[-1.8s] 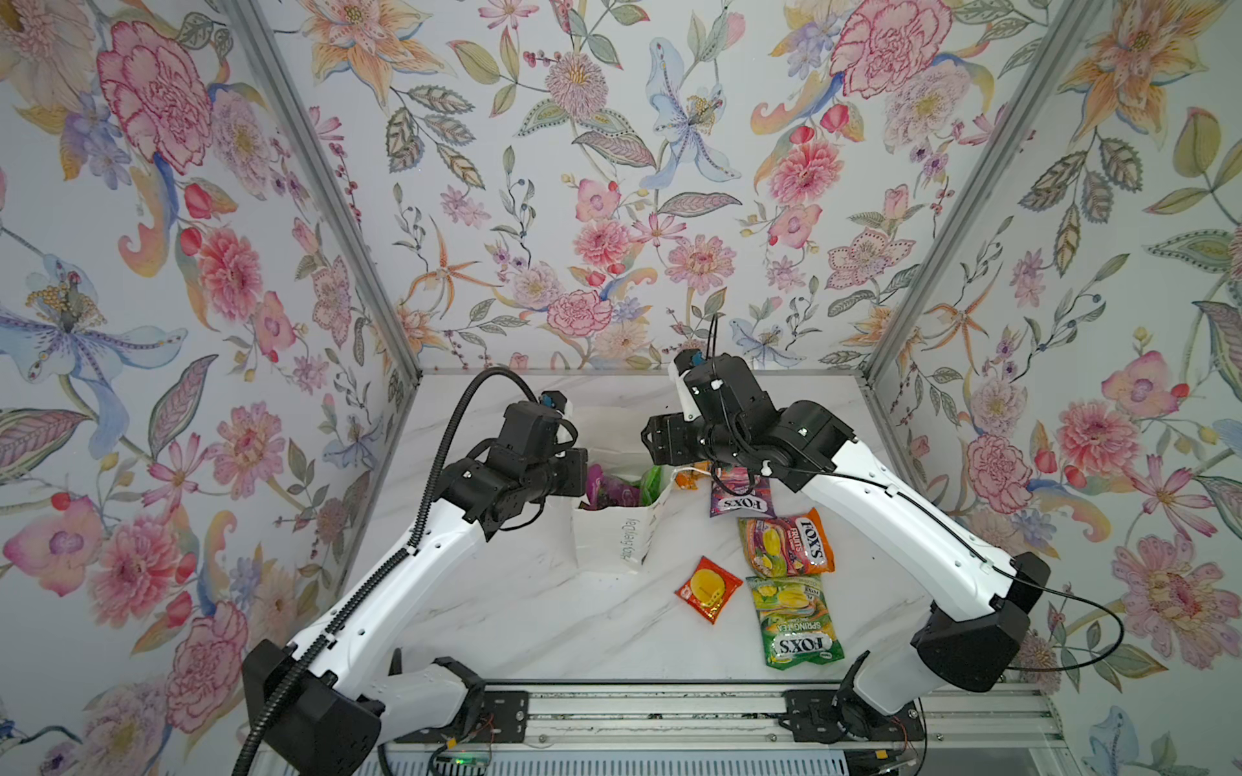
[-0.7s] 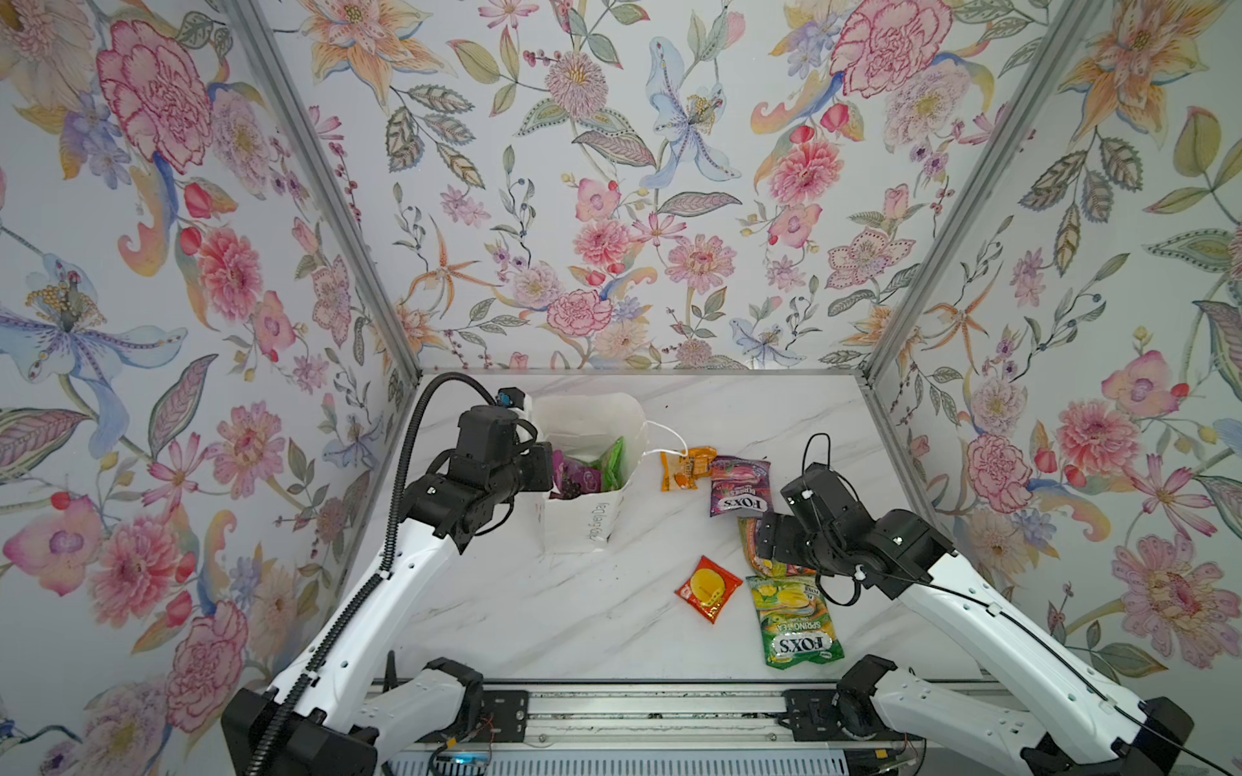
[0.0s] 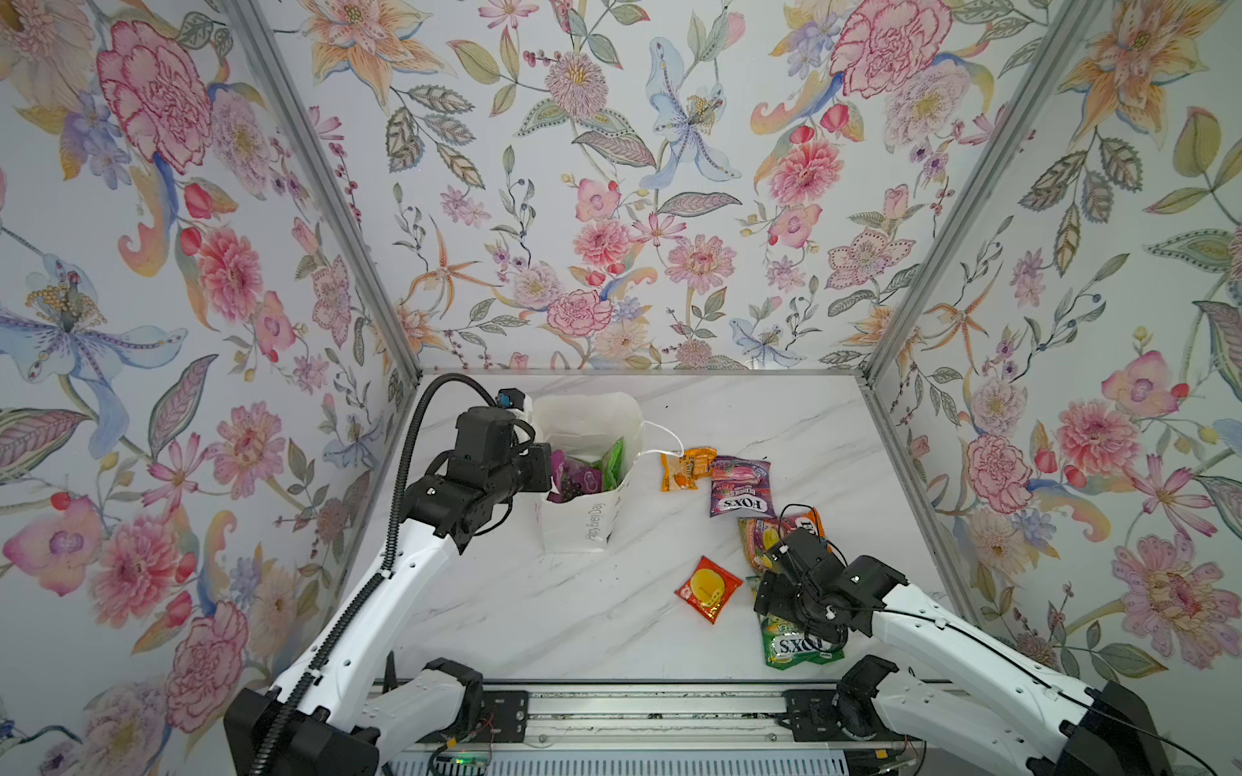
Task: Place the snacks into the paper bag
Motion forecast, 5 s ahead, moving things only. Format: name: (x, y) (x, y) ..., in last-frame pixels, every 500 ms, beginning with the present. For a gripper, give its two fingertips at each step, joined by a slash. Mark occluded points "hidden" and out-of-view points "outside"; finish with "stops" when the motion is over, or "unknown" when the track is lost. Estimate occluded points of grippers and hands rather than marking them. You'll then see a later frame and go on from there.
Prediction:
green Fox's candy bag: (794, 621) (788, 607) (765, 588) (763, 586) (763, 586) (763, 586) (763, 584) (766, 580) (780, 561) (788, 528) (781, 481)
orange Fox's candy bag: (786, 543) (784, 539) (780, 528) stops
robot's right gripper: (759, 602)/(808, 622) (751, 596)/(792, 611) (725, 567)/(763, 576) (746, 585)/(782, 601) (763, 605)/(792, 635) (768, 611)/(790, 641) (774, 609)/(776, 613) (779, 605)/(779, 606) (796, 564)/(797, 565) (797, 529)/(798, 529) (789, 481)/(790, 481)

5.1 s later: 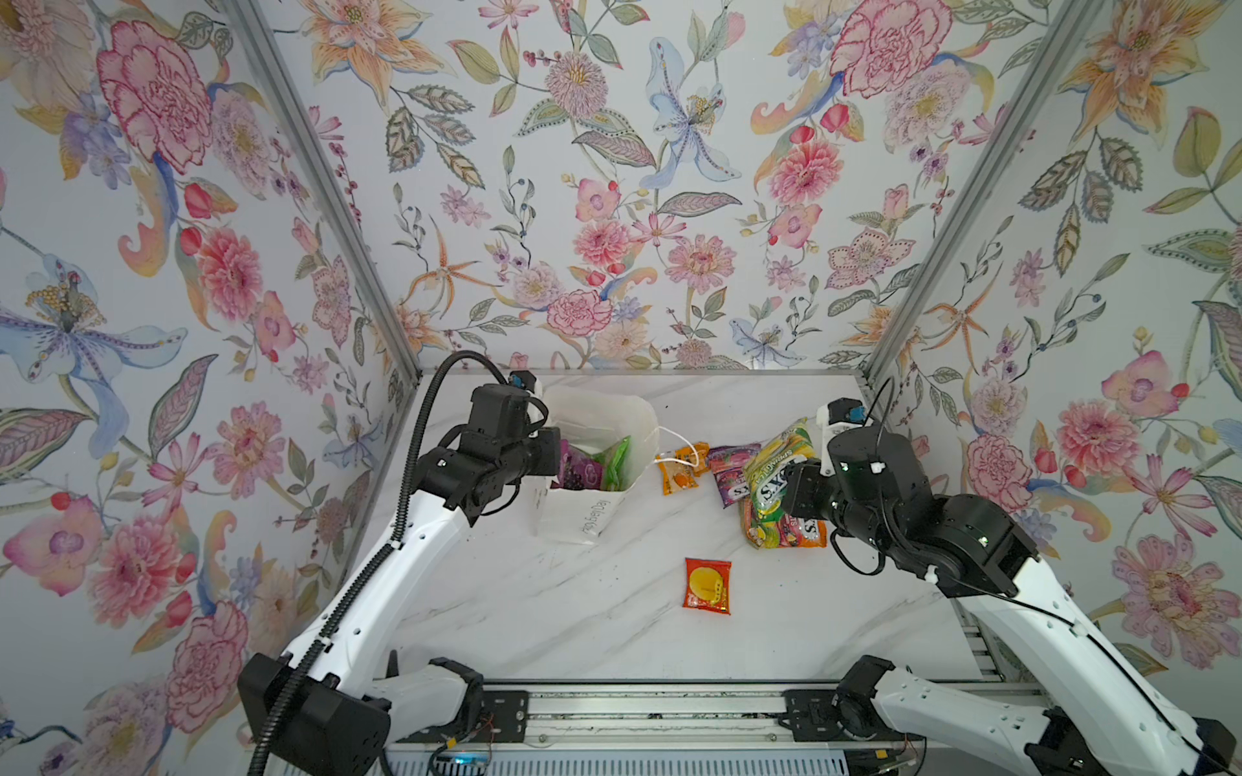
green Fox's candy bag: (780, 471) (747, 404) (642, 423) (605, 446) (598, 451) (593, 456) (590, 461) (587, 464) (586, 466) (584, 464) (569, 462)
robot's right gripper: (786, 471)/(788, 471) (757, 401)/(758, 401) (653, 417)/(654, 417) (610, 437)/(611, 436) (591, 439)/(592, 438) (587, 441)/(588, 440) (588, 443)/(589, 443) (589, 447)/(590, 447) (581, 444)/(595, 440) (594, 424)/(624, 414) (687, 437)/(731, 424)

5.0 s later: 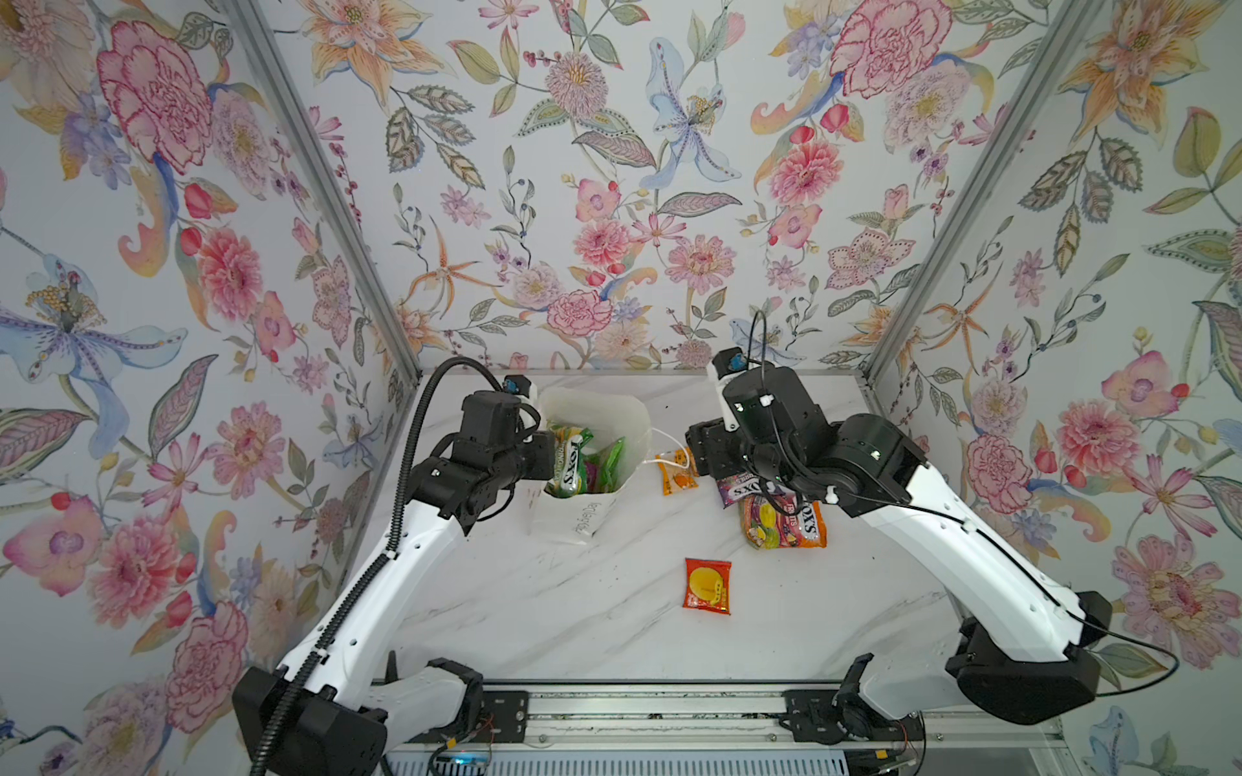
orange Fox's candy bag: (782, 520) (782, 520) (782, 520) (782, 520) (779, 521) (779, 519) (790, 509) (798, 491) (786, 448) (767, 398) (718, 377)
robot's right gripper: (687, 437)/(731, 424) (793, 486)/(837, 499) (803, 486)/(836, 510) (798, 498)/(827, 519) (790, 519)/(806, 531) (793, 530)/(795, 531) (798, 525)/(798, 525) (805, 487)/(806, 487) (802, 439)/(802, 439) (781, 390)/(782, 390) (737, 367)/(738, 367)

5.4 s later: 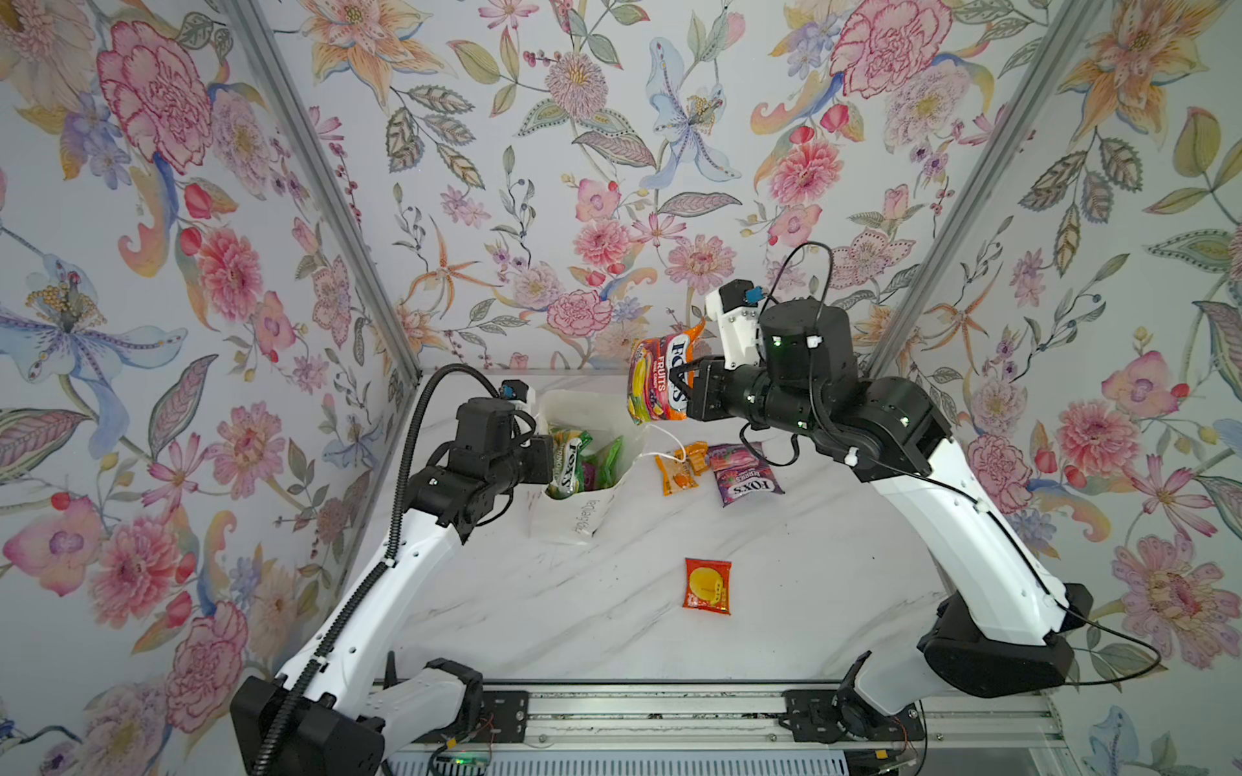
orange Fox's candy bag: (664, 376) (642, 405) (629, 430) (623, 441) (619, 450) (615, 456) (607, 461) (602, 462) (602, 462) (594, 465) (590, 469)
robot's right gripper: (671, 374)/(672, 374) (640, 404)/(641, 404) (625, 423)/(626, 423) (621, 426)/(622, 425) (616, 435)/(617, 434) (618, 441)/(619, 441) (616, 440)/(629, 437) (607, 427)/(627, 422) (667, 398)/(703, 389) (737, 442)/(780, 432) (781, 486)/(823, 494)

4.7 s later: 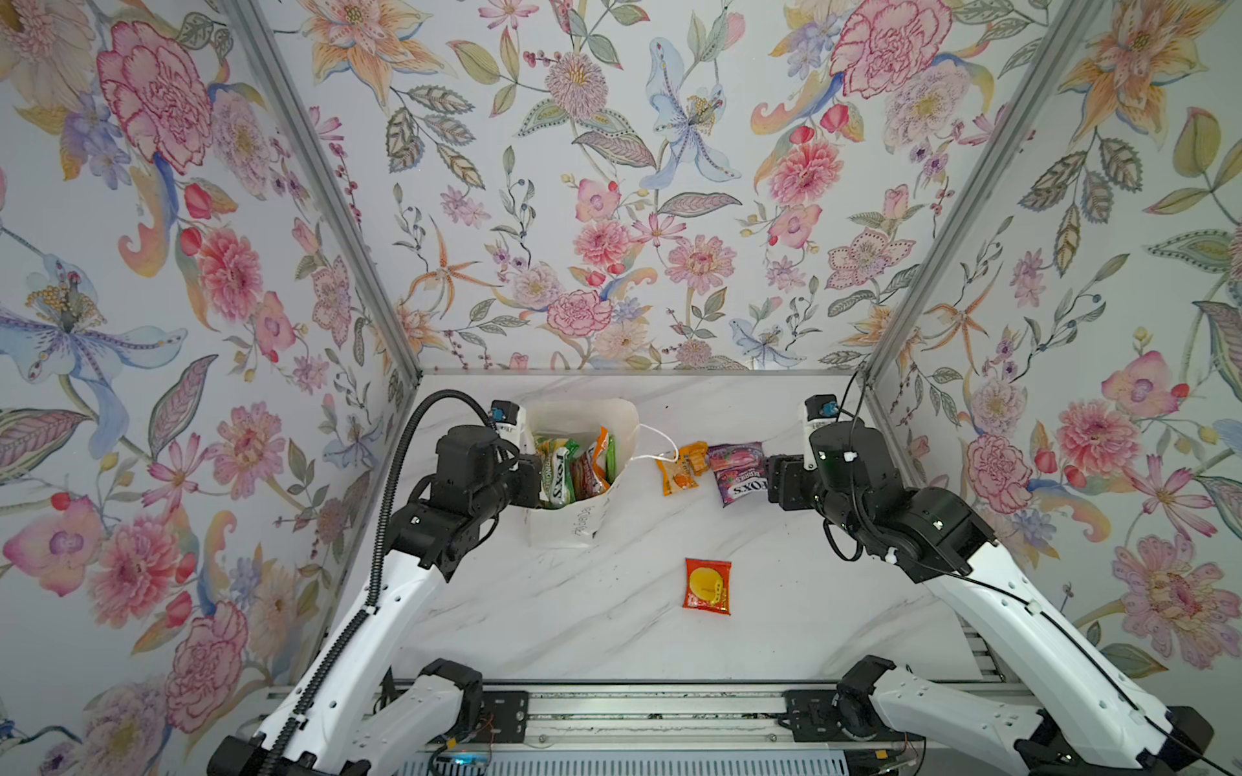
purple Fox's candy bag: (743, 473) (743, 473) (743, 473) (743, 473) (742, 472) (744, 474) (762, 477) (767, 455) (718, 420) (636, 406) (623, 450)
robot's right gripper: (765, 462)/(808, 460) (777, 506)/(812, 525) (769, 519)/(789, 547) (757, 491)/(770, 516) (750, 483)/(756, 498) (752, 489)/(752, 490) (779, 485)/(779, 485) (792, 452)/(793, 452) (745, 388)/(747, 388) (639, 401)/(640, 400) (623, 443)/(624, 442)

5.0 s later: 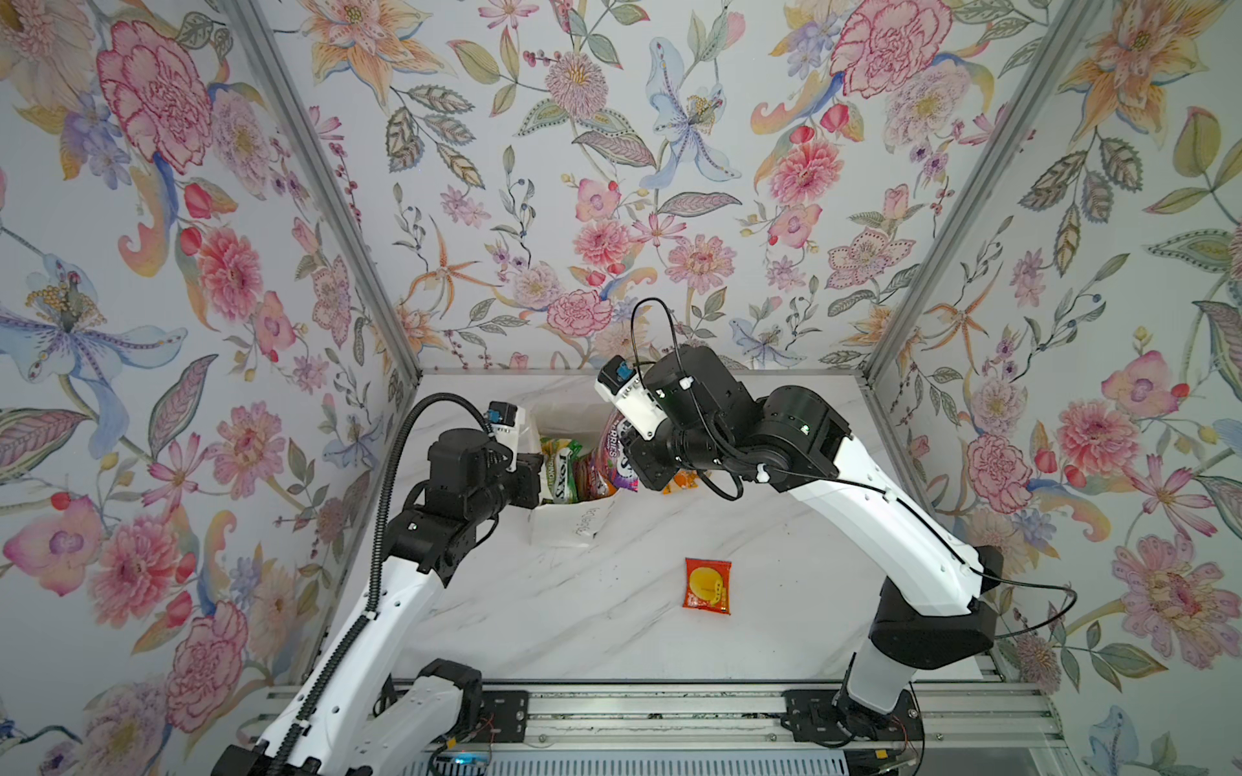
orange Fox's candy bag: (596, 469) hidden hidden hidden hidden (600, 463) (600, 462) (603, 462) (608, 461) (614, 462) (623, 473)
purple Fox's candy bag: (623, 450) (606, 464) (597, 467) (589, 469) (584, 469) (583, 469) (580, 468) (581, 468) (584, 468) (591, 469) (600, 479)
robot's right gripper: (623, 443)/(624, 442) (606, 458)/(607, 457) (586, 456)/(587, 455) (578, 458)/(589, 448) (571, 452)/(605, 425) (597, 426)/(640, 402) (640, 431)/(683, 422) (631, 448)/(645, 445) (624, 444)/(625, 444) (639, 451)/(640, 450) (634, 451)/(649, 451)

